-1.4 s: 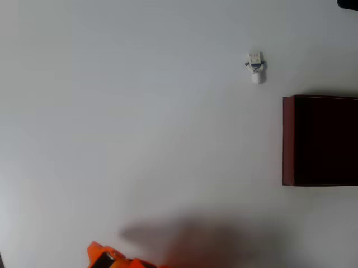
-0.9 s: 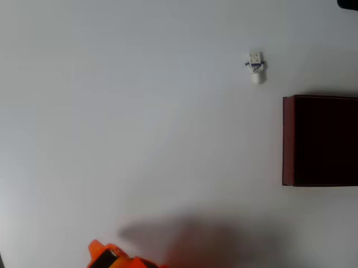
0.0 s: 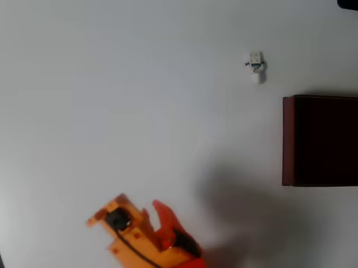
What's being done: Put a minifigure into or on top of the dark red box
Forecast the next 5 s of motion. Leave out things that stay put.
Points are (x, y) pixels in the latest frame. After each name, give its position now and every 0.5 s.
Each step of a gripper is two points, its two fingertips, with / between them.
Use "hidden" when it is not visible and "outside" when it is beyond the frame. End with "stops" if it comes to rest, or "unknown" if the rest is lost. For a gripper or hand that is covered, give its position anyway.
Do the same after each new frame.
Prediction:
white minifigure: (255, 67) (255, 67) (255, 67) hidden hidden hidden hidden hidden hidden hidden (331, 138)
gripper: (150, 208)/(156, 202) (189, 166)/(206, 158) (213, 121)/(232, 117) (235, 87)/(254, 84) (246, 80)/(267, 78) (247, 78)/(268, 76) (246, 75)/(258, 74) (247, 73)/(253, 72) (300, 83)/(306, 82) (341, 143)/(347, 143) (322, 142)/(336, 139)

